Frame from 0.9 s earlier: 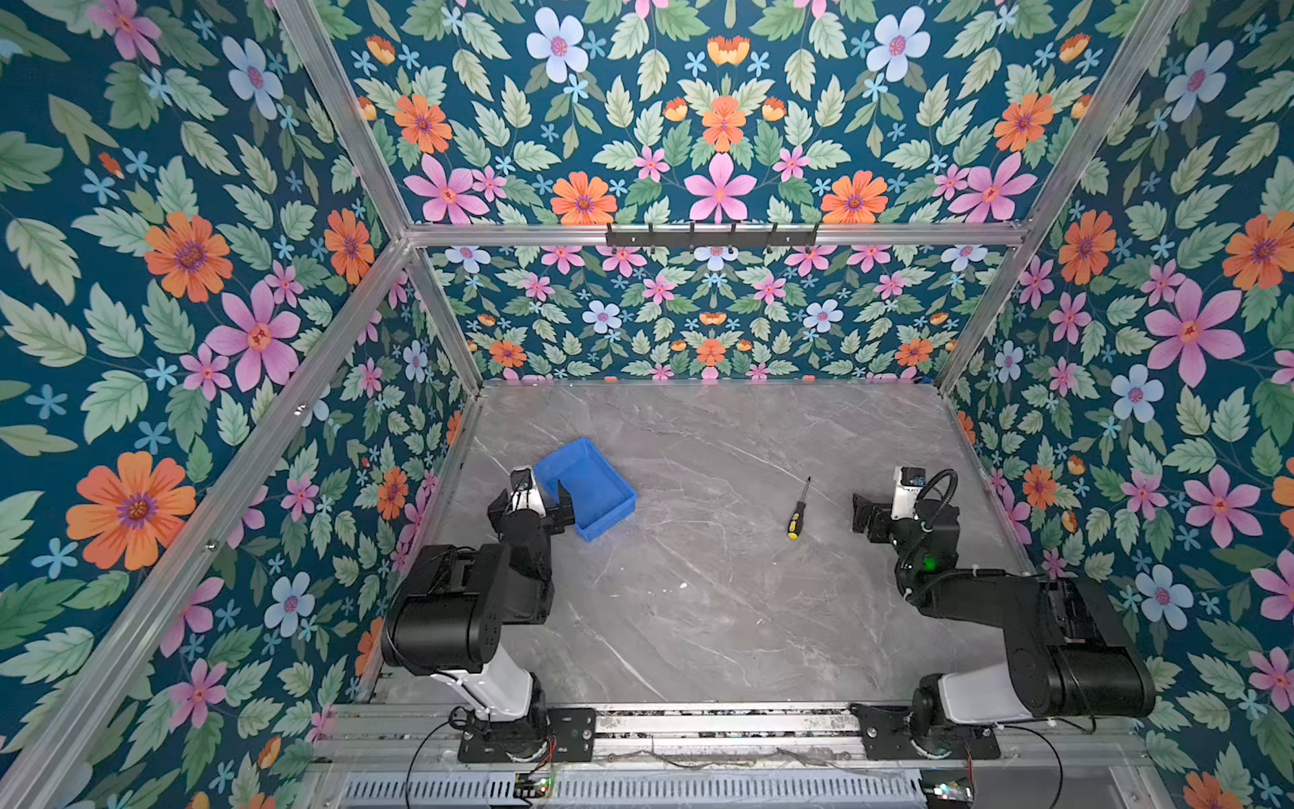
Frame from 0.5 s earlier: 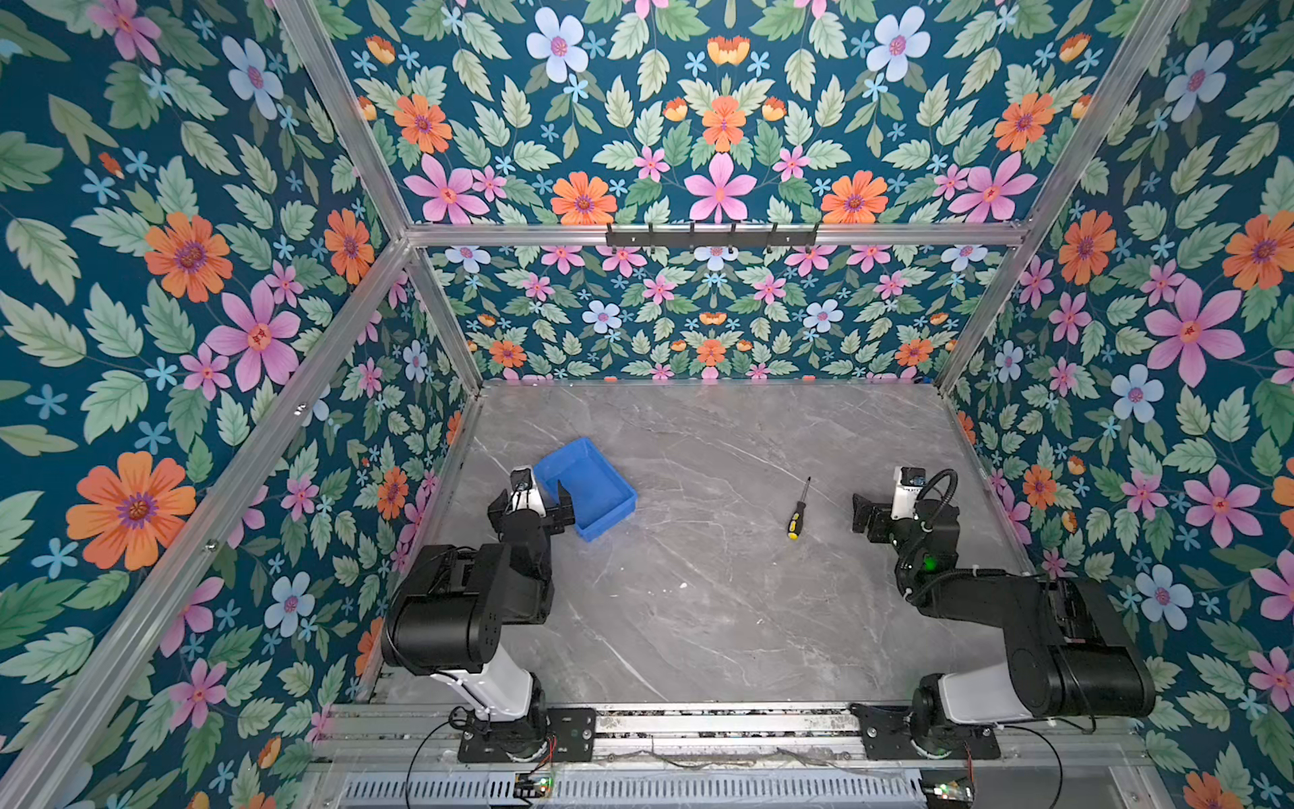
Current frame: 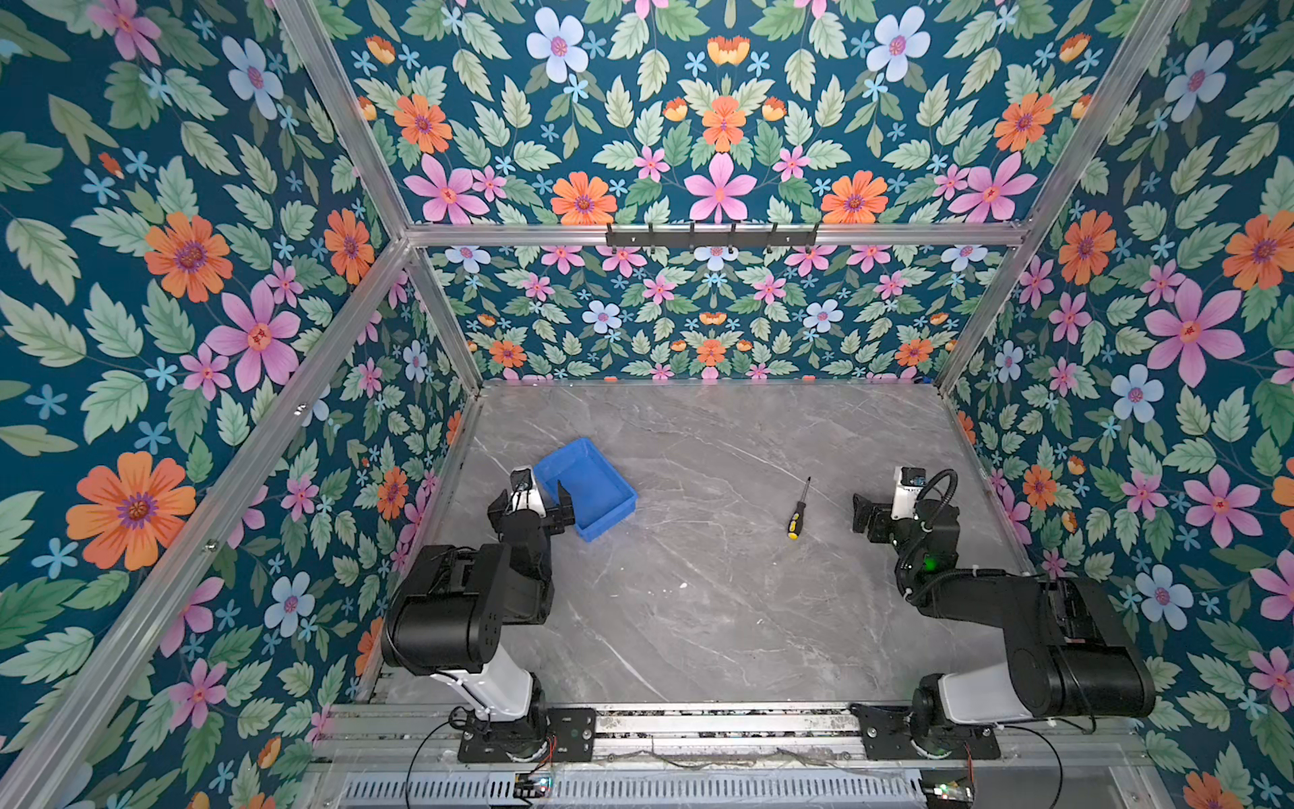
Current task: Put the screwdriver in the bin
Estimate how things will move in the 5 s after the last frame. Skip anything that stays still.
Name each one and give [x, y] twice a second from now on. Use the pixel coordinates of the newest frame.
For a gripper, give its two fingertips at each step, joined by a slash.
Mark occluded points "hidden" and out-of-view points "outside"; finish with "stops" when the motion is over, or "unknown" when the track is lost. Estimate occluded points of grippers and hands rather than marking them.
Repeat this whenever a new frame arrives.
black and yellow screwdriver: [799, 514] [799, 514] [799, 514] [799, 514] [799, 514] [799, 514] [799, 514] [802, 495] [789, 473] [779, 465] [776, 463]
left gripper: [503, 489]/[562, 485] [499, 479]/[560, 473] [590, 457]/[640, 479] [678, 476]/[709, 513] [719, 496]/[744, 538] [728, 504]/[749, 546] [728, 497]/[750, 538] [734, 499]/[758, 506] [749, 471]/[777, 487] [766, 469]/[786, 482] [776, 476]/[787, 481]
right gripper: [855, 496]/[910, 496] [861, 479]/[920, 481] [835, 460]/[892, 464] [808, 480]/[846, 478] [795, 487]/[834, 498] [791, 489]/[825, 498] [799, 493]/[811, 496] [801, 476]/[809, 478] [787, 449]/[791, 454] [776, 438]/[778, 444] [771, 437]/[773, 443]

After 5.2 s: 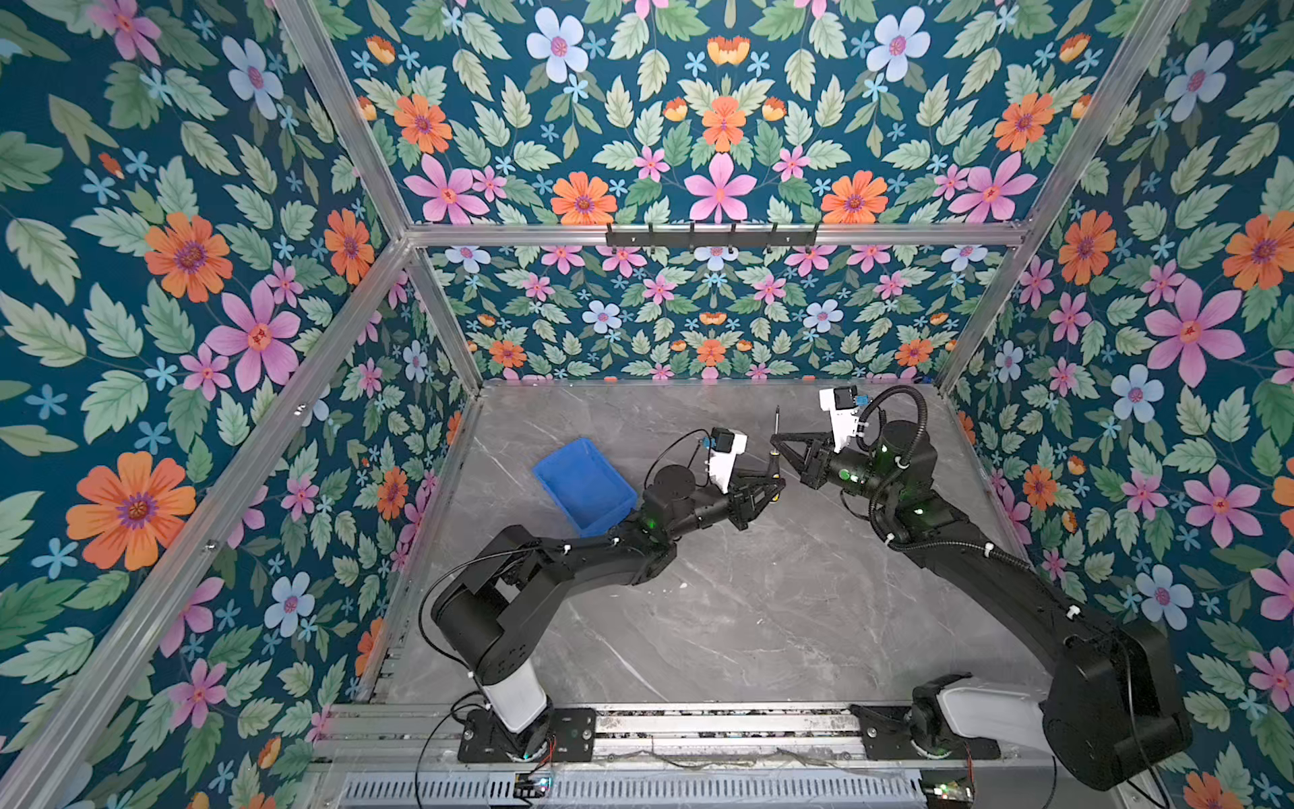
black and yellow screwdriver: [776, 463] [705, 447] [645, 439] hidden hidden hidden [594, 493] stops
left gripper: [778, 477]/[786, 481] [709, 459]/[719, 462] [626, 462]/[635, 463] [596, 481]/[604, 480] [595, 495]/[604, 488] [585, 496]/[611, 481] [557, 482]/[606, 469] [520, 473]/[580, 467] [505, 510]/[563, 503] [502, 496]/[561, 490] [505, 489]/[564, 483]
right gripper: [770, 437]/[772, 443] [747, 455]/[772, 436] [696, 494]/[724, 457] [672, 515]/[698, 471] [674, 513]/[699, 471] [679, 507]/[709, 468] [717, 488]/[756, 464] [796, 469]/[848, 470] [860, 489]/[916, 491] stops

